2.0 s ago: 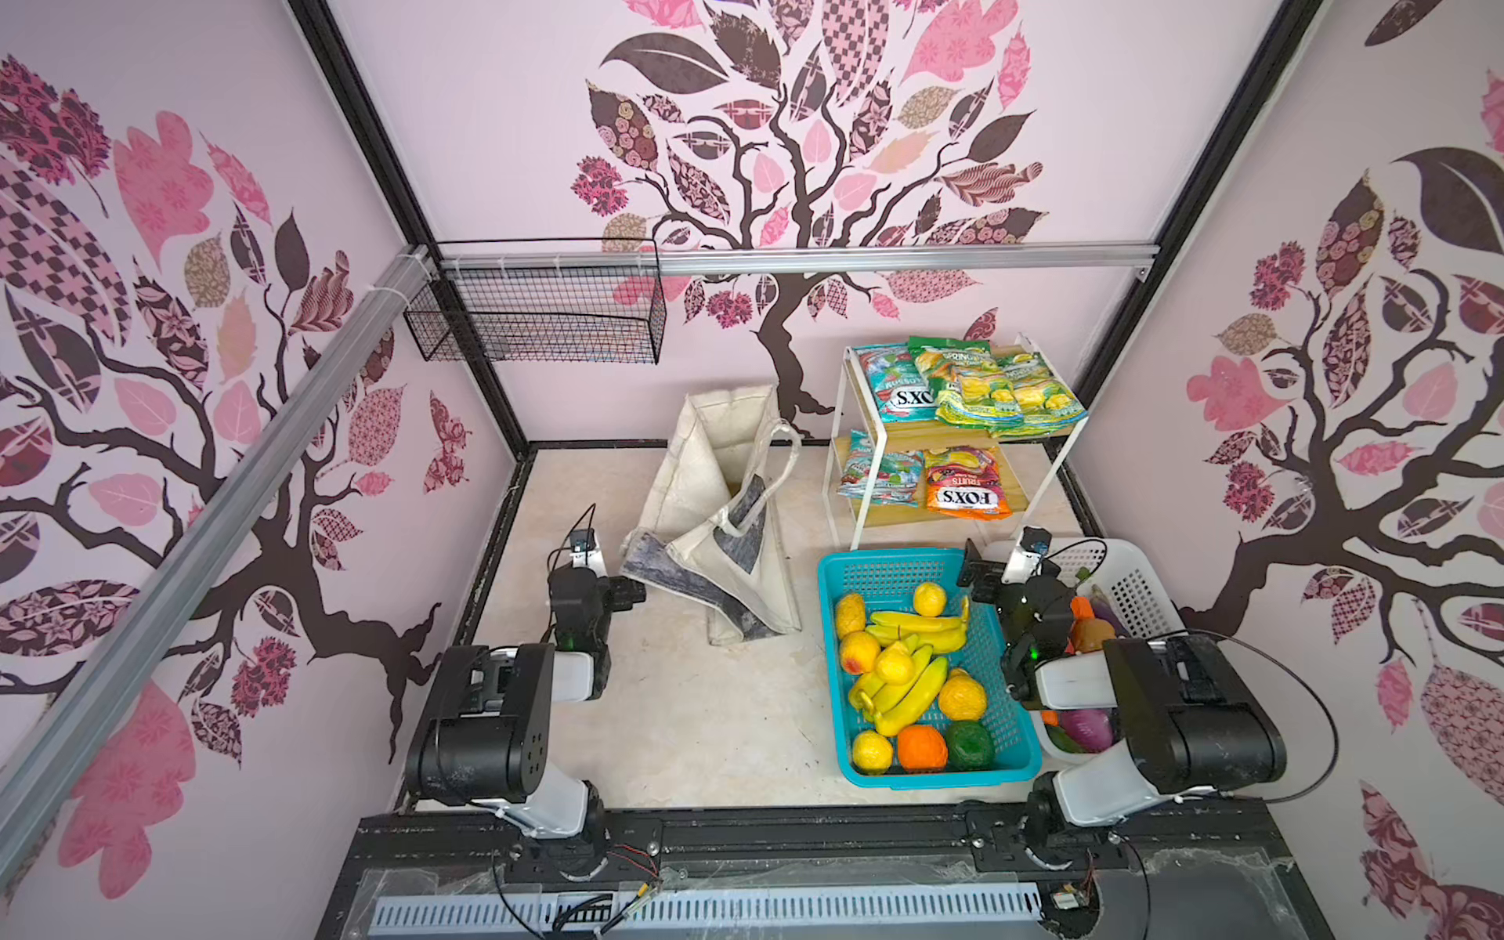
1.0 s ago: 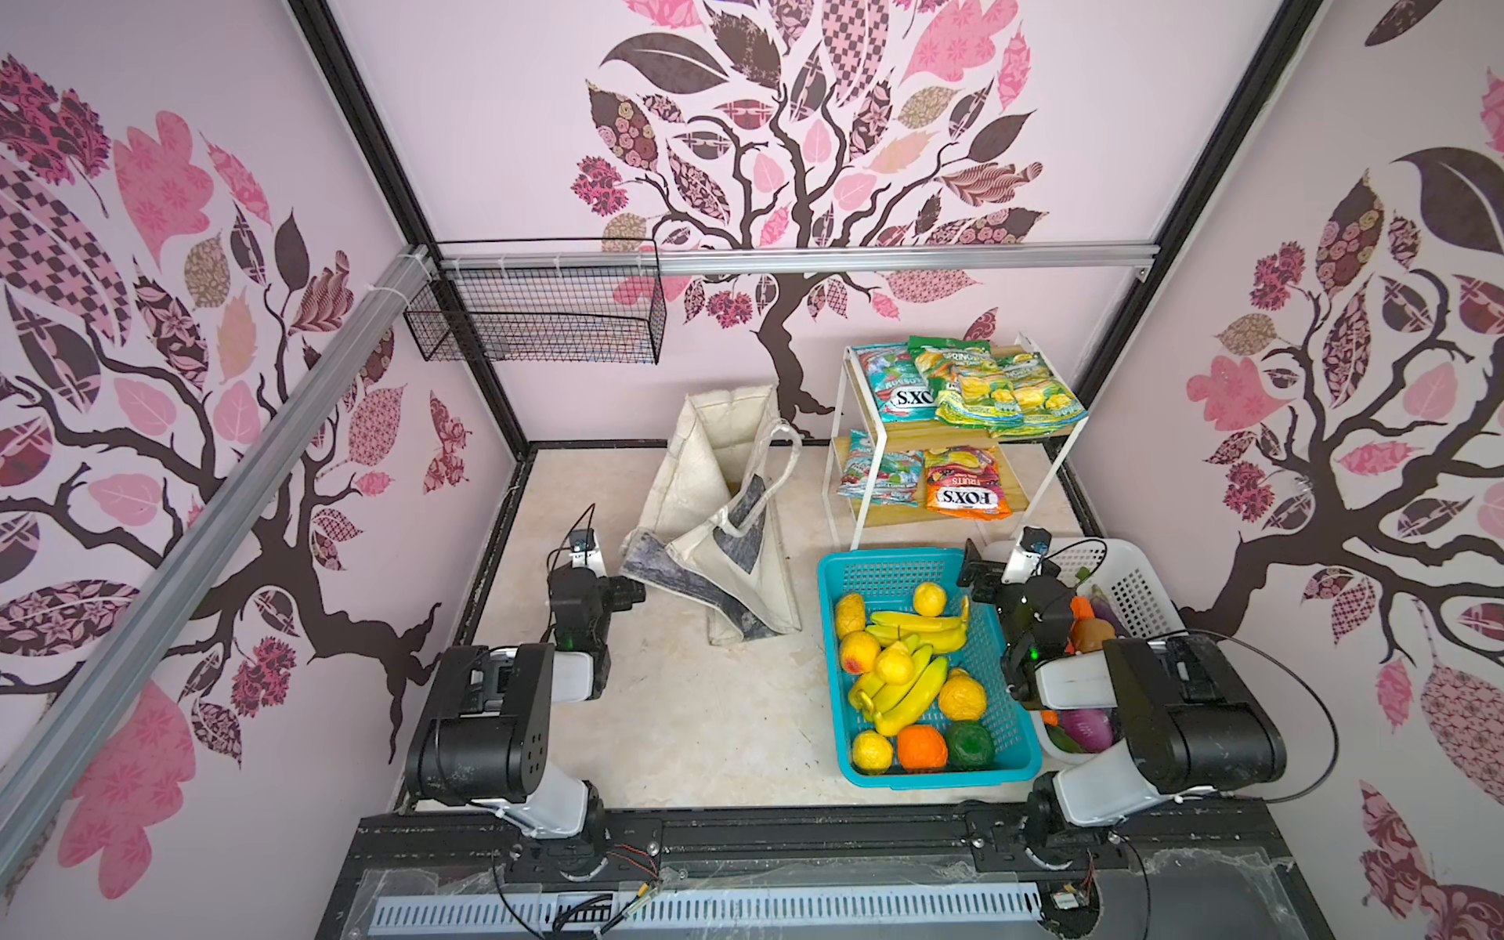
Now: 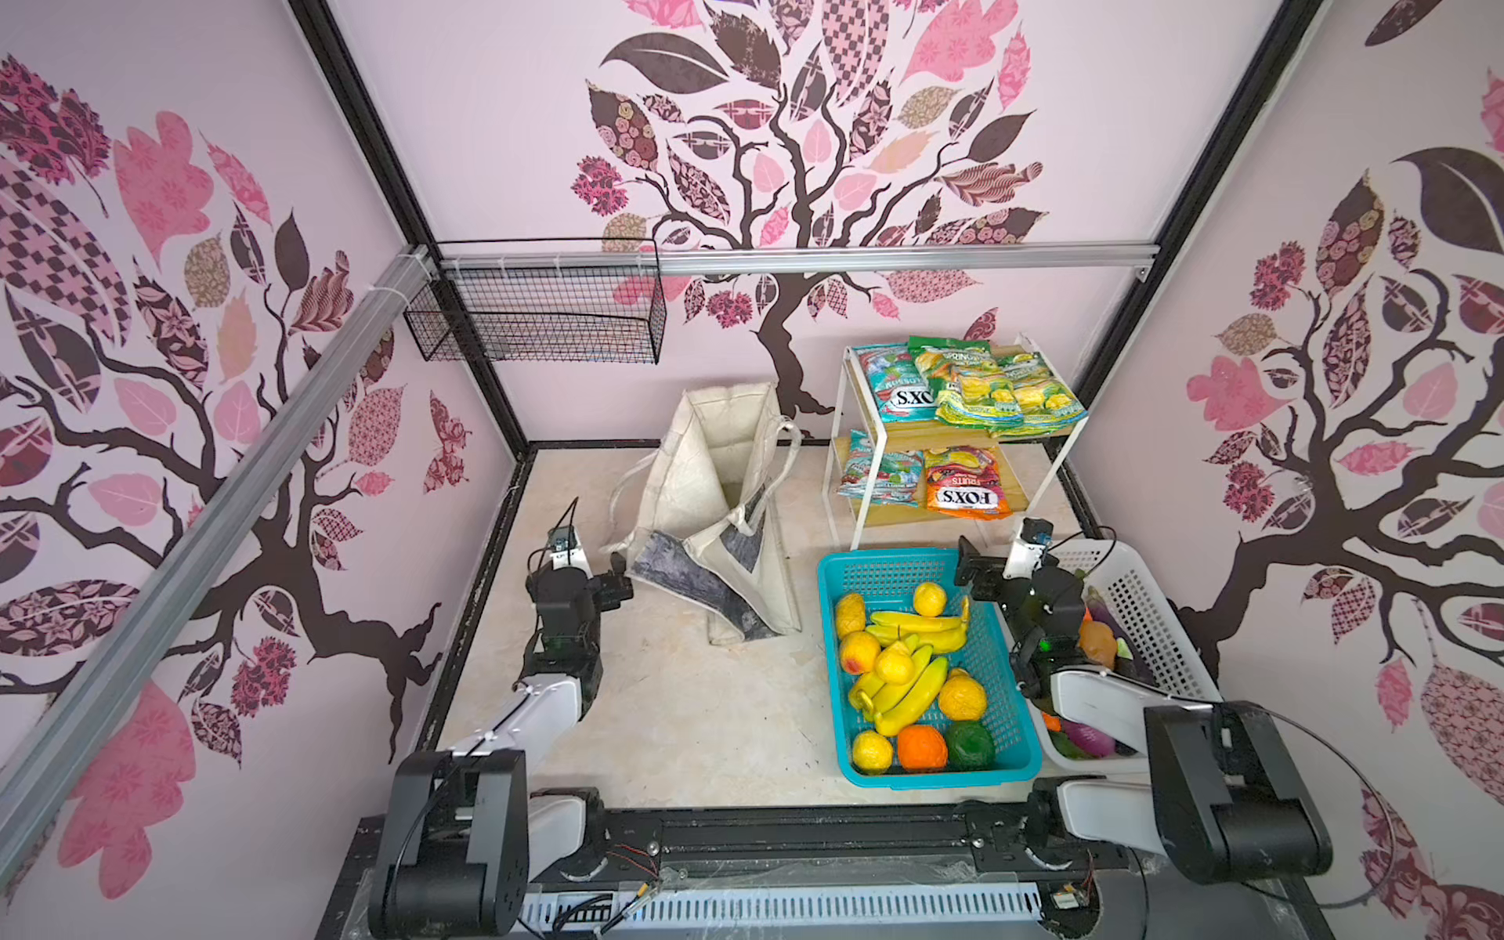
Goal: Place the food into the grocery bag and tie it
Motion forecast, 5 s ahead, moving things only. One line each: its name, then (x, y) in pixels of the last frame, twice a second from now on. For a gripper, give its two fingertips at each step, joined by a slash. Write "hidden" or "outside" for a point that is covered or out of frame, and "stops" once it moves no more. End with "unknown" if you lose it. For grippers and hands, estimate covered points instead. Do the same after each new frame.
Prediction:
cream canvas tote bag: (717, 515) (712, 517) (719, 519) (719, 522) (719, 524) (717, 550) (714, 576) (712, 596) (710, 591) stops
robot's left gripper: (552, 563)/(612, 551) (556, 574)/(619, 565) (556, 591)/(610, 562) (602, 522)/(652, 500) (696, 478)/(757, 496) (724, 505)/(727, 506) (729, 560)/(731, 561) (711, 519)/(780, 537) (567, 552)/(626, 523) (602, 554)/(651, 527) (666, 563)/(694, 546)
robot's right gripper: (961, 539)/(1017, 542) (967, 535)/(1016, 554) (942, 552)/(982, 559) (919, 548)/(955, 547) (879, 552)/(912, 546) (877, 553)/(906, 551) (825, 587)/(855, 584) (824, 565)/(862, 566) (704, 547)/(764, 537) (715, 559)/(744, 555) (769, 558)/(771, 558)

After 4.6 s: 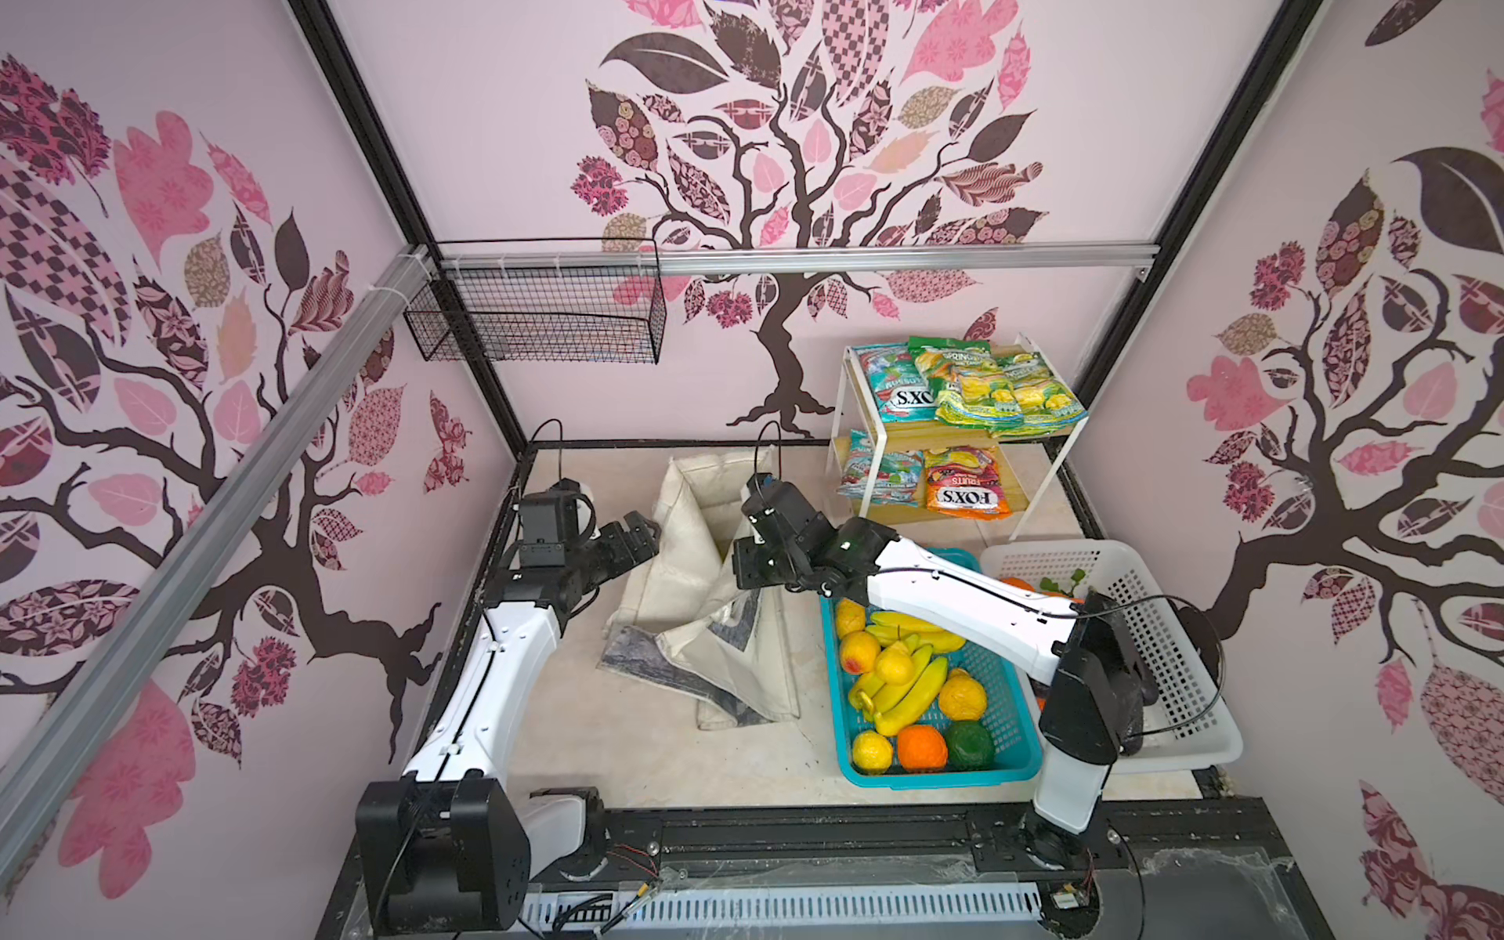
round yellow fruit: (895, 663) (895, 663) (895, 663) (895, 663) (895, 663) (895, 663) (895, 663) (895, 663) (896, 665) (900, 661) (898, 598)
robot's left gripper: (610, 556)/(657, 529) (677, 559)/(689, 553) (608, 522)/(610, 521) (614, 560)/(617, 559) (637, 562)/(640, 561) stops
robot's right gripper: (736, 560)/(744, 559) (771, 558)/(772, 558) (807, 556)/(808, 555) (826, 571)/(828, 570) (797, 571)/(830, 569) (844, 577)/(896, 570) (875, 649)/(931, 643) (877, 670)/(923, 666) (871, 667)/(906, 665) (883, 664)/(913, 662) (881, 607)/(912, 601)

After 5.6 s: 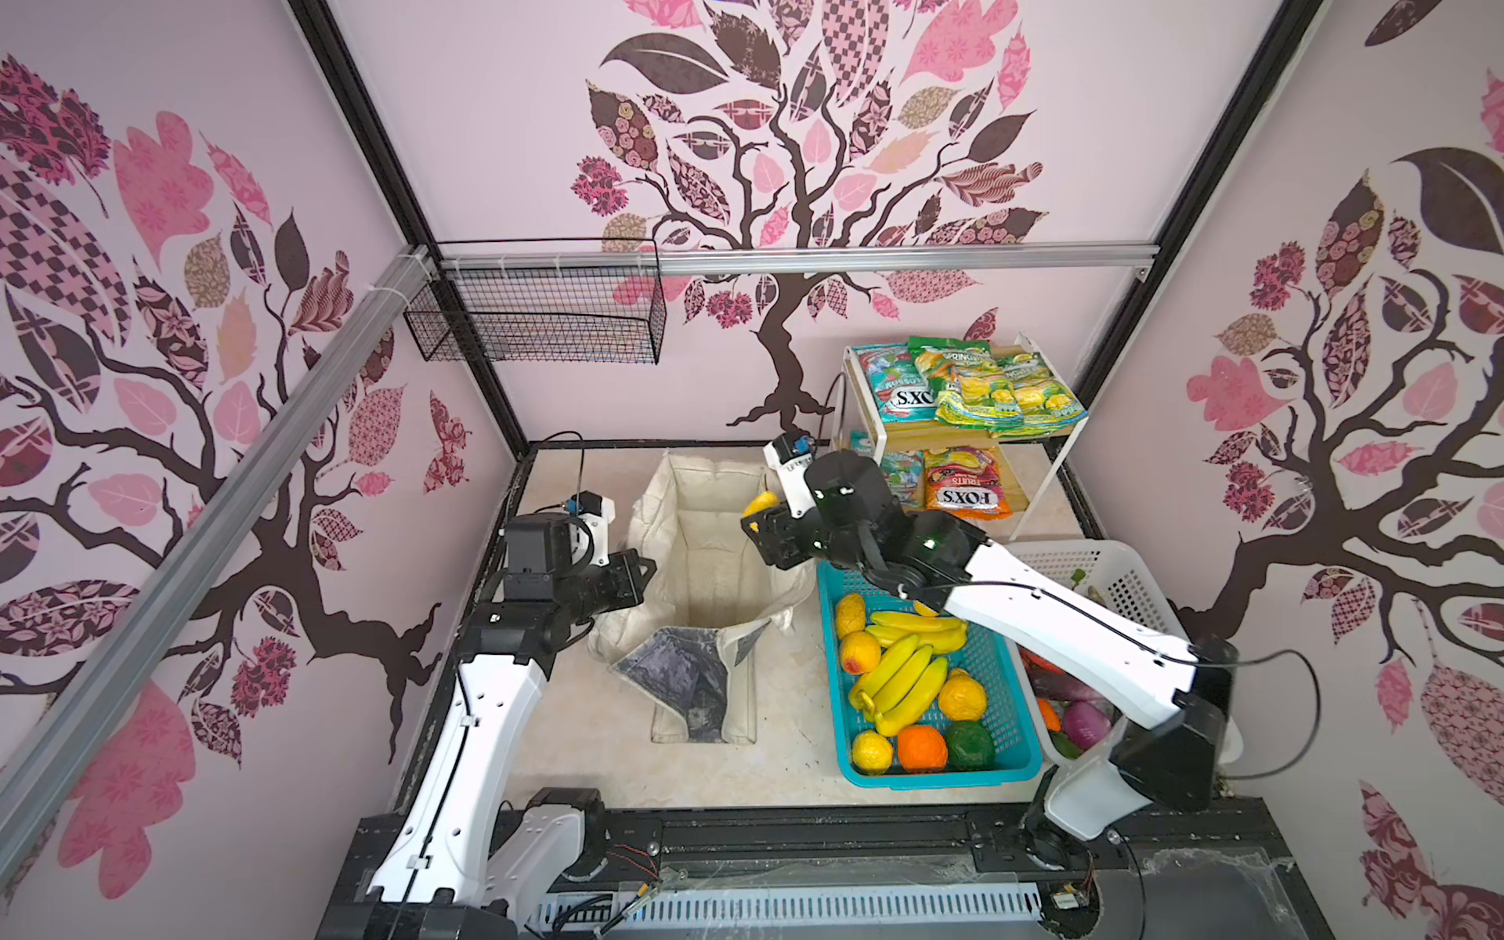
round yellow fruit: (764, 515) (726, 550) hidden hidden (733, 581) stops
robot's right gripper: (742, 524)/(774, 510) (700, 561)/(729, 549) (712, 598)/(741, 588) (700, 595)/(746, 582) (686, 564)/(739, 547) (753, 553)/(807, 537) (848, 626)/(898, 605) (866, 697)/(909, 683) (864, 686)/(905, 672) (860, 698)/(897, 686) (865, 701)/(888, 693)

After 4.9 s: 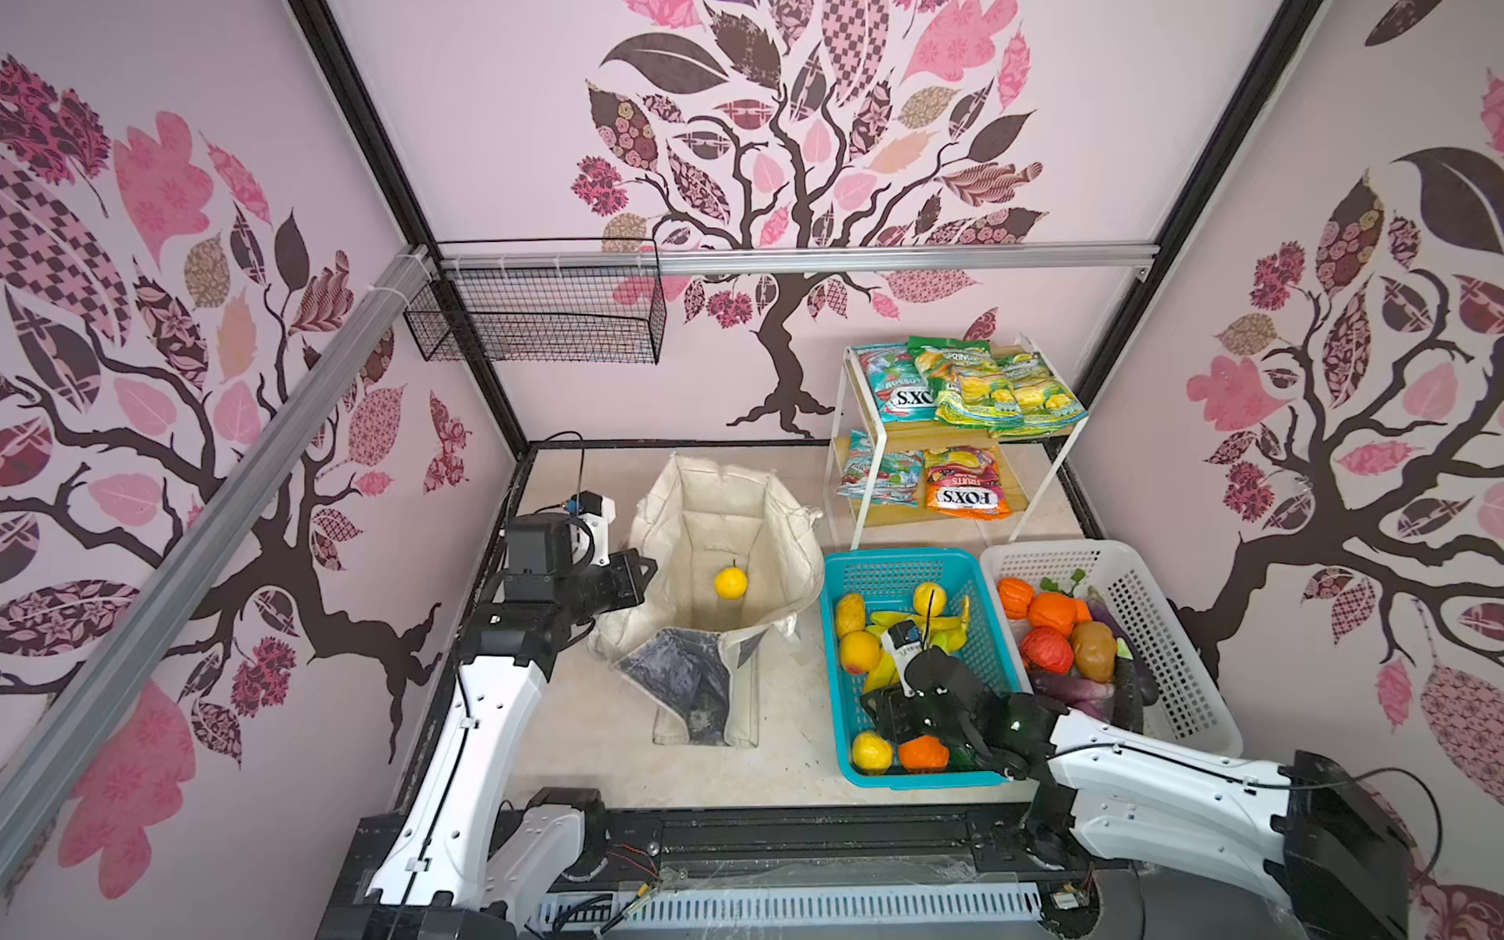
yellow banana bunch: (905, 681) (905, 671) (905, 657) (890, 609) (826, 548) (738, 540) (717, 591) (719, 616) hidden hidden (727, 613)
robot's right gripper: (862, 701)/(889, 692) (879, 685)/(887, 683) (882, 660)/(888, 659) (876, 617)/(882, 615) (807, 532)/(812, 529) (707, 539)/(712, 536) (692, 590)/(697, 588) (694, 624)/(699, 623) (695, 637)/(700, 636) (690, 651)/(717, 642) (682, 624)/(734, 604)

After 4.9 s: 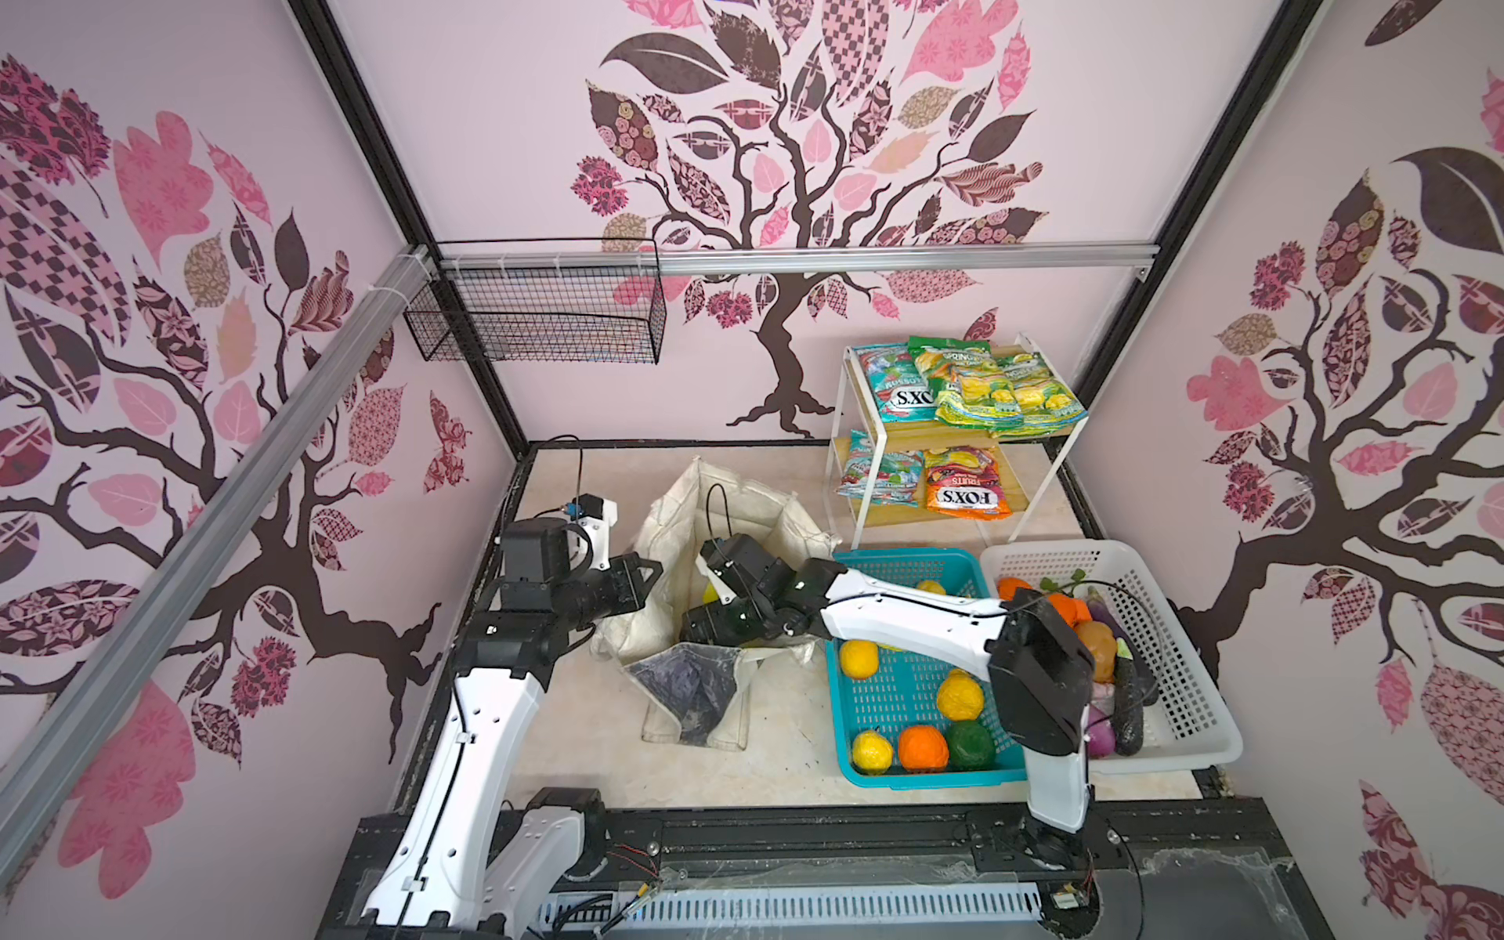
yellow-orange peach: (858, 656) (858, 656) (858, 656) (858, 656) (858, 656) (858, 656) (860, 656) (877, 644) (847, 615) (777, 577) (720, 550)
robot's right gripper: (681, 640)/(732, 620) (737, 586)/(790, 565) (864, 586)/(919, 579) (878, 634)/(932, 636) (847, 655)/(893, 657) (843, 665)/(882, 668) (841, 658)/(872, 660) (854, 643)/(884, 644) (877, 599)/(909, 596) (789, 554)/(823, 542) (688, 555)/(722, 541)

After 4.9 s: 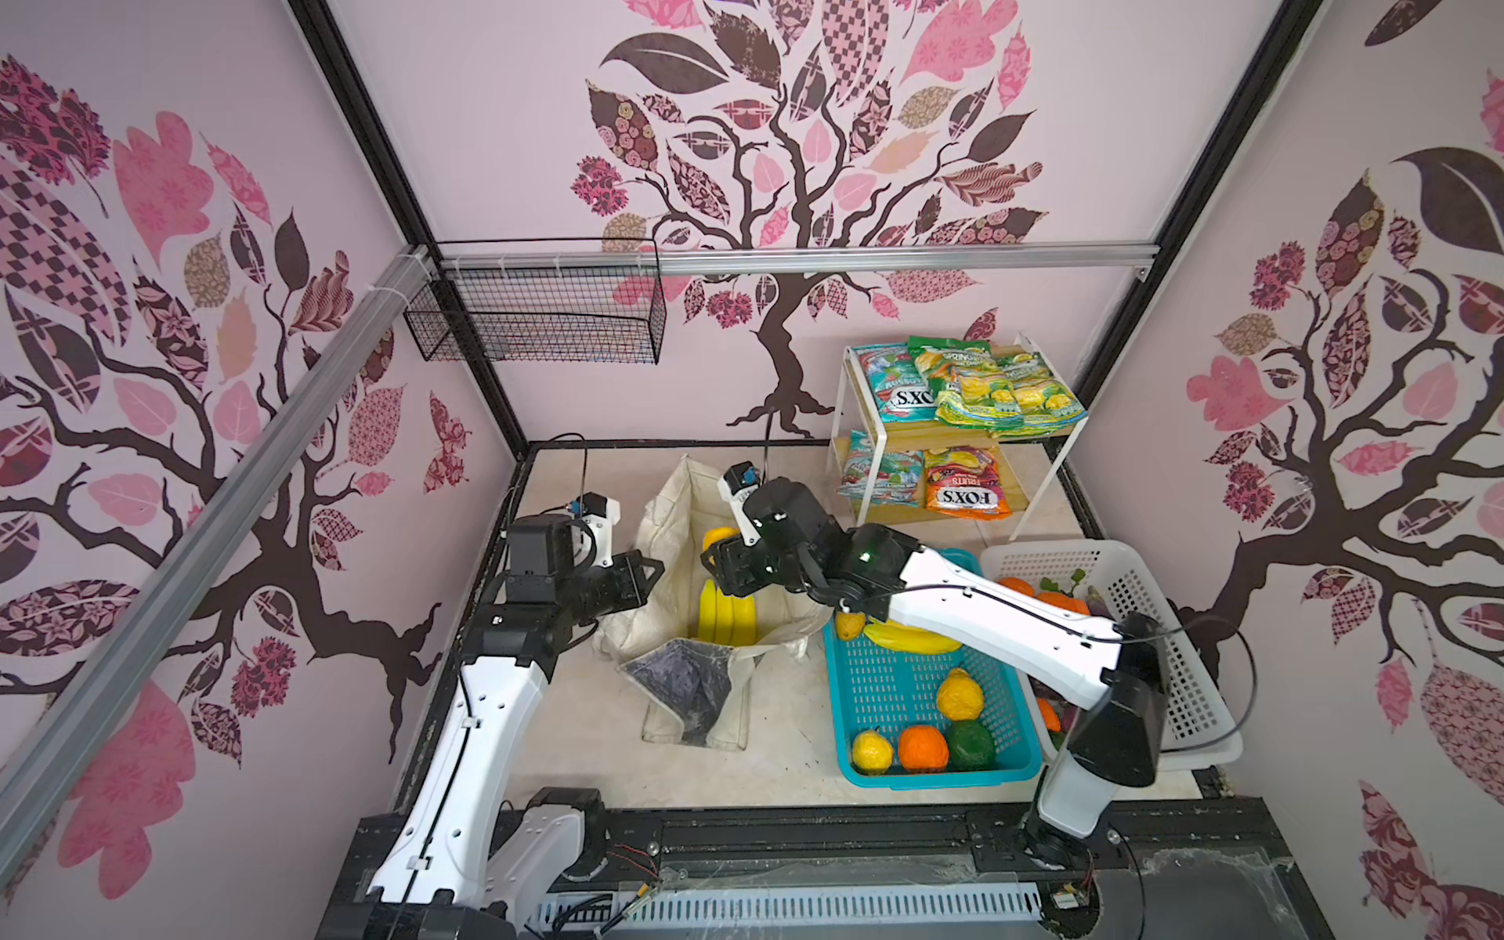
robot's right gripper: (704, 556)/(739, 541) (688, 574)/(720, 562) (702, 589)/(734, 578) (690, 595)/(739, 579) (705, 547)/(760, 529) (825, 569)/(876, 563) (879, 641)/(933, 638) (894, 694)/(951, 691) (899, 721)/(947, 719) (902, 744)/(950, 739) (897, 754)/(945, 748)

